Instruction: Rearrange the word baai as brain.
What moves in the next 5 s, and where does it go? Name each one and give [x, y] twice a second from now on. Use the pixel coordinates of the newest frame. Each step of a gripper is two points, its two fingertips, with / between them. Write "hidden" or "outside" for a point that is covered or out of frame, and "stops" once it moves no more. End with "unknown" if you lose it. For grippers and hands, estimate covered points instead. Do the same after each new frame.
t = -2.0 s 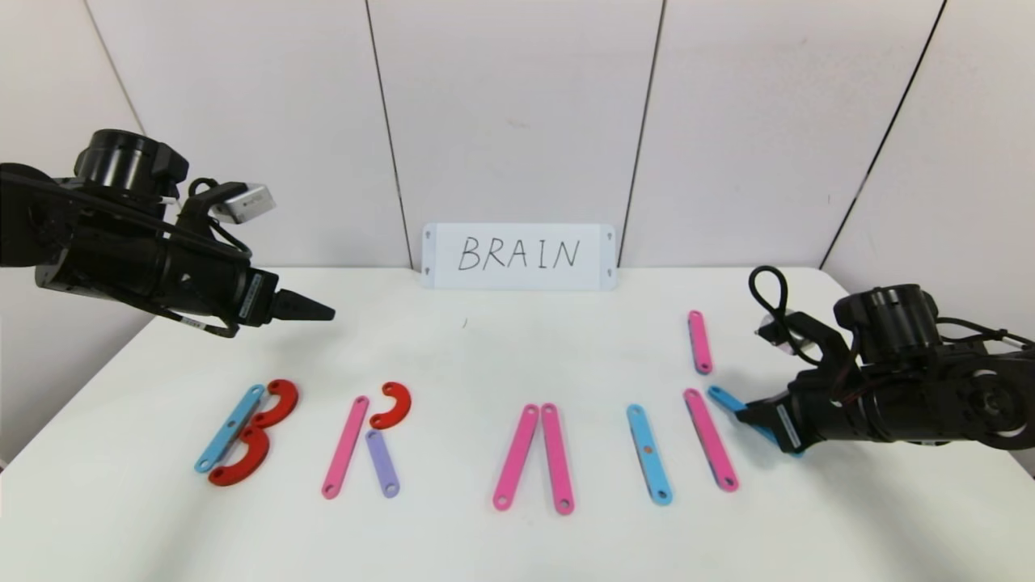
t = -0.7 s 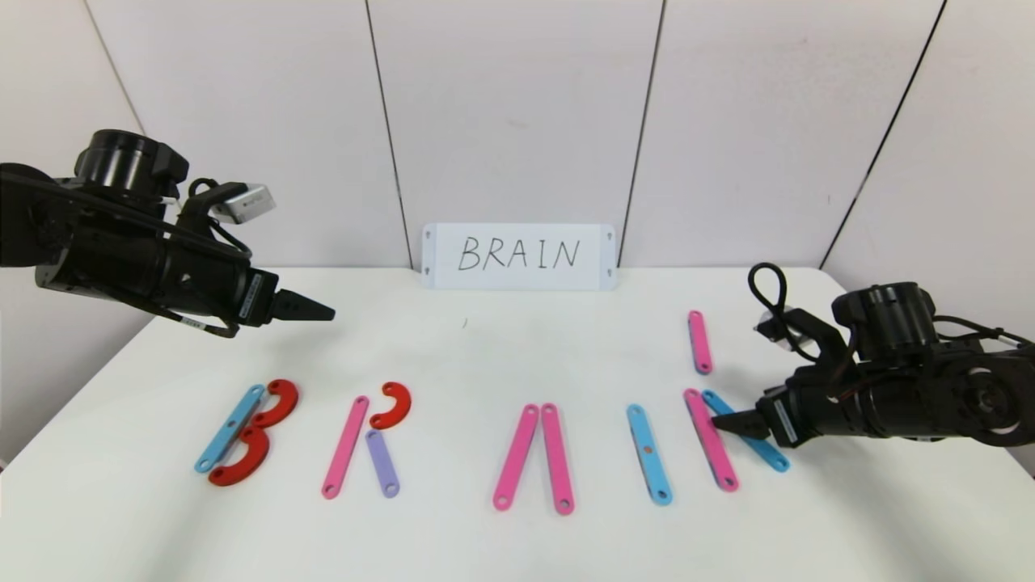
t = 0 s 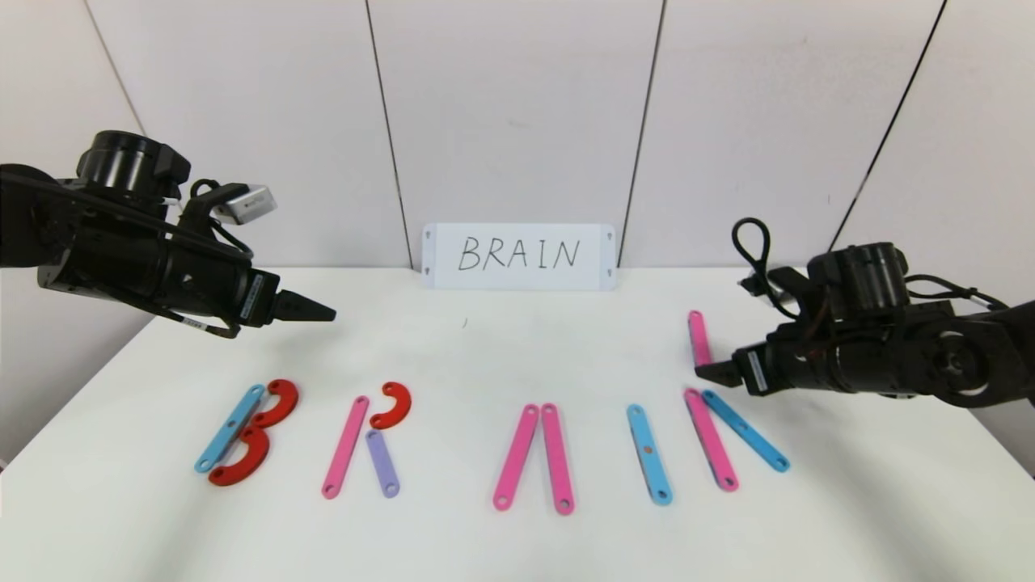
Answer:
pink straight strip: [699, 341] [699, 341] [699, 341] [693, 340] [697, 337] [718, 351] [747, 375] [776, 399] [778, 408] stops
robot's right gripper: [706, 370]/[764, 354] [674, 326]/[735, 323] [667, 334]/[723, 332] [686, 337]/[702, 337] [691, 336]/[700, 335] [721, 340]/[731, 340] [761, 378]/[772, 379] [773, 394]/[785, 395] [775, 402]/[787, 403] [763, 404]/[800, 405] [744, 395]/[820, 399]

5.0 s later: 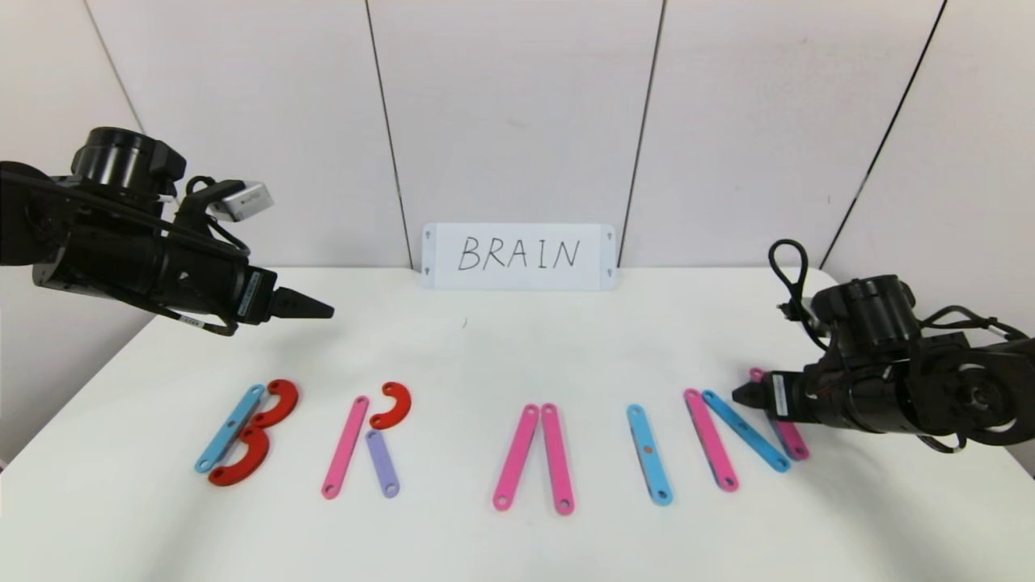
robot's left gripper: [272, 298]/[324, 311] [273, 298]/[325, 311] [268, 301]/[322, 315] [223, 326]/[283, 350] [107, 377]/[184, 415] outside/[65, 524] outside outside outside outside outside
robot's right gripper: [744, 395]/[820, 399] [742, 379]/[818, 382] [754, 353]/[834, 357] [830, 353]/[927, 358] [950, 374]/outside outside outside outside outside outside outside

